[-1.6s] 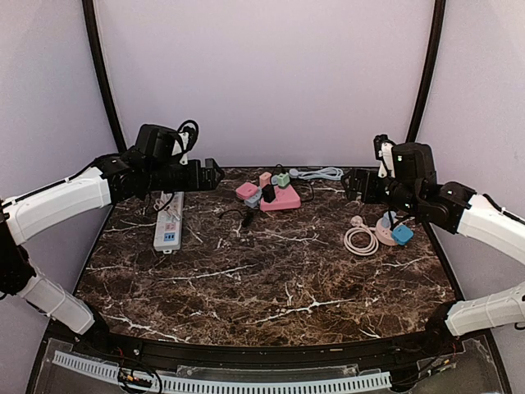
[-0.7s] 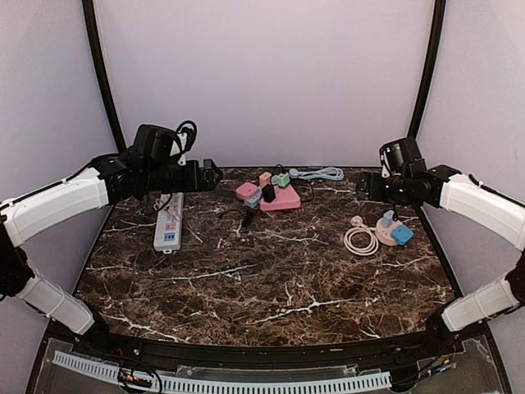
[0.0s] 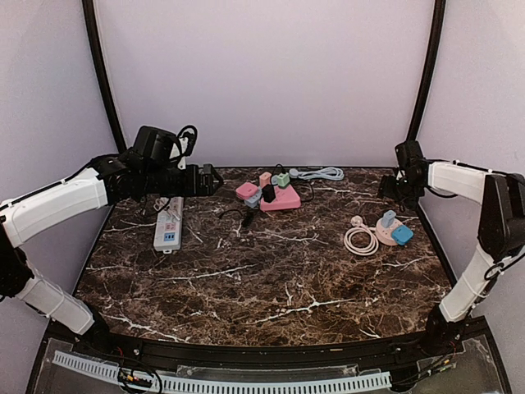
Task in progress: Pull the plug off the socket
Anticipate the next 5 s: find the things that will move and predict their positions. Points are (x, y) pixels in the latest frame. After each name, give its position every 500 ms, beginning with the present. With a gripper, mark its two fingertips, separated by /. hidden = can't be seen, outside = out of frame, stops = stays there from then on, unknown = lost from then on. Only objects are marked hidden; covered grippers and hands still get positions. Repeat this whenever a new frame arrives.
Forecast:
round pink socket: (390, 232) (380, 232) (371, 232) (355, 236) (308, 254) (299, 262) (299, 262) (299, 262) (298, 262) stops
bright blue square plug: (402, 235) (394, 233) (386, 231) (371, 232) (325, 245) (315, 251) (315, 251) (315, 251) (314, 251) (313, 250) (309, 251)
small pale blue plug: (388, 219) (378, 220) (368, 221) (351, 226) (303, 246) (293, 254) (293, 254) (293, 254) (293, 254) (292, 254) (289, 256)
robot's left gripper: (192, 184)/(222, 182) (191, 186)/(221, 184) (191, 186)/(221, 184) (194, 187)/(223, 183) (211, 207)/(237, 198) (219, 218)/(244, 207) (241, 229)/(258, 222) (285, 239)/(289, 237) (294, 248)/(296, 247) stops
robot's right gripper: (381, 195)/(403, 203) (383, 206)/(399, 213) (376, 214)/(385, 217) (350, 222)/(358, 223) (297, 245)/(306, 244) (282, 253)/(302, 250) (307, 228)/(328, 229) (318, 232)/(331, 238) (313, 245)/(323, 252) (316, 246)/(321, 251) (312, 249)/(316, 253)

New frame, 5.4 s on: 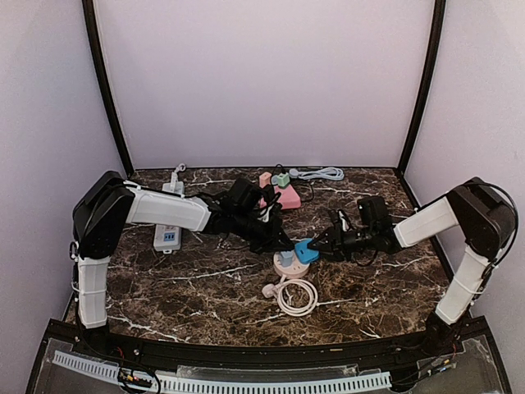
round pink socket: (291, 264) (285, 267) (281, 268) stops
bright blue square plug: (306, 251) (300, 253) (297, 254) (297, 254) (297, 254) (296, 251) (301, 234) (334, 215) (357, 233) (352, 239) (351, 240)
small pale blue plug: (285, 257) (279, 260) (274, 262) stops
robot's left gripper: (292, 248)/(292, 248) (291, 251)/(291, 251) (284, 252)/(285, 252) (284, 251)/(284, 250) (285, 250)/(285, 249) (285, 250)/(285, 249) (285, 248)/(285, 248) (276, 235)/(279, 234) (261, 238)/(265, 237) (257, 237)/(262, 236) (254, 240)/(262, 239)
robot's right gripper: (308, 246)/(313, 253) (305, 251)/(306, 254) (302, 253)/(303, 256) (303, 251)/(303, 254) (303, 253)/(303, 256) (302, 250)/(302, 253) (305, 235)/(305, 239) (329, 209)/(332, 211) (357, 232)/(361, 232) (346, 236)/(357, 234) (328, 241)/(344, 240)

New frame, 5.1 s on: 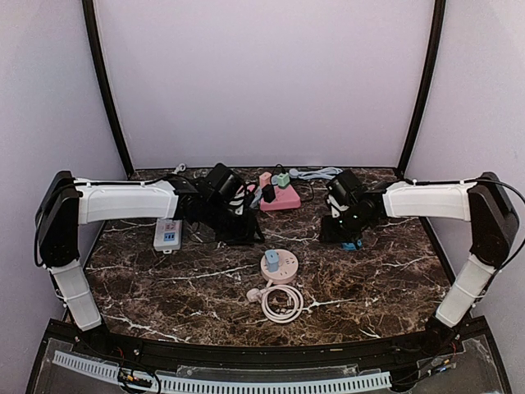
round pink socket: (279, 267) (279, 267) (279, 267) (279, 267) (279, 267) (279, 266) (277, 263) (275, 260) (273, 259) stops
small pale blue plug: (272, 261) (272, 261) (272, 261) (272, 261) (272, 260) (272, 258) (270, 255) (267, 252) (264, 252) stops
robot's left gripper: (254, 243)/(264, 241) (253, 242)/(274, 249) (267, 244)/(274, 264) (266, 249)/(271, 267) (270, 252)/(274, 269) (273, 254)/(275, 265) (271, 250)/(275, 260) (268, 246)/(272, 256) stops
robot's right gripper: (320, 240)/(333, 239) (291, 250)/(293, 250) (285, 255)/(286, 255) (282, 259)/(282, 260) (279, 260)/(280, 260) (278, 258)/(278, 258) (278, 256)/(278, 256) (276, 253)/(276, 253) stops

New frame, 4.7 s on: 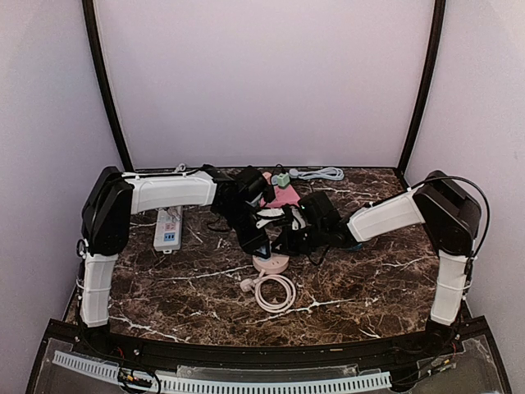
small pale blue plug: (262, 250) (262, 252) (261, 251) (264, 246) (266, 224) (254, 224) (289, 228) (320, 239) (328, 251) stops
robot's left gripper: (264, 246)/(268, 255) (264, 248)/(268, 258) (261, 245)/(266, 255) (270, 243)/(275, 254) (262, 218)/(269, 228) (251, 219)/(263, 221) (285, 225)/(296, 221) (317, 238)/(328, 232) (317, 238)/(331, 231) (296, 217)/(313, 216) (259, 177)/(275, 179)
robot's right gripper: (273, 254)/(274, 254) (273, 255)/(273, 255) (272, 253)/(272, 253) (272, 254)/(272, 254) (280, 252)/(282, 252) (306, 246)/(317, 247) (334, 227)/(349, 231) (344, 220)/(360, 224) (344, 223)/(361, 227) (339, 222)/(359, 227) (332, 223)/(354, 227)

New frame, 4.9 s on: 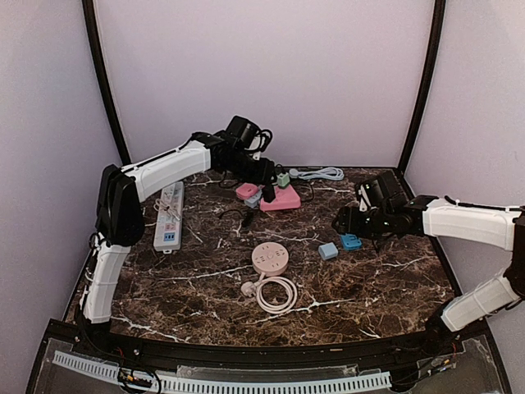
round pink socket: (270, 259) (270, 259) (270, 259) (270, 259) (270, 259) (269, 261) (265, 267) (262, 271) stops
triangular pink socket: (281, 198) (281, 198) (281, 198) (281, 198) (281, 202) (278, 222) (272, 240) (271, 244) stops
green plug: (283, 180) (283, 180) (283, 180) (283, 180) (284, 183) (284, 203) (280, 219) (279, 222) (279, 223) stops
black plug: (268, 193) (268, 193) (268, 193) (268, 193) (269, 198) (265, 217) (259, 234) (258, 237) stops
robot's left gripper: (261, 179)/(277, 181) (268, 180)/(281, 185) (267, 184)/(279, 189) (267, 187)/(277, 191) (268, 194)/(274, 196) (267, 213)/(274, 216) (255, 231)/(261, 235) (256, 233)/(261, 237) stops
robot's right gripper: (333, 224)/(355, 228) (330, 223)/(352, 227) (330, 225)/(352, 229) (328, 227)/(350, 231) (323, 226)/(343, 230) (312, 221)/(331, 225) (279, 225)/(297, 217) (271, 224)/(286, 214) (272, 223)/(283, 215) stops

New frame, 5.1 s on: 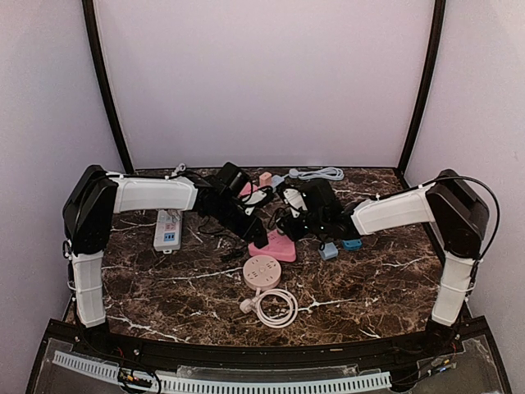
green plug: (282, 226) (283, 227) (285, 227) (279, 222) (292, 208) (318, 212) (335, 218) (333, 219) (332, 219) hidden hidden
robot's left gripper: (259, 236)/(264, 239) (260, 236)/(265, 240) (262, 237)/(267, 240) (264, 237)/(269, 240) (263, 240)/(271, 245) (262, 243)/(274, 249) (260, 239)/(274, 246) (259, 233)/(272, 239) (264, 227)/(273, 232) (263, 235)/(269, 239) (268, 236)/(273, 239)
robot's right gripper: (277, 224)/(286, 218) (277, 225)/(287, 219) (280, 225)/(290, 219) (271, 216)/(281, 210) (288, 202)/(299, 199) (324, 195)/(335, 195) (330, 211)/(341, 211) (326, 218)/(349, 220) (310, 214)/(329, 217) (286, 228)/(290, 229) (282, 239)/(283, 239)

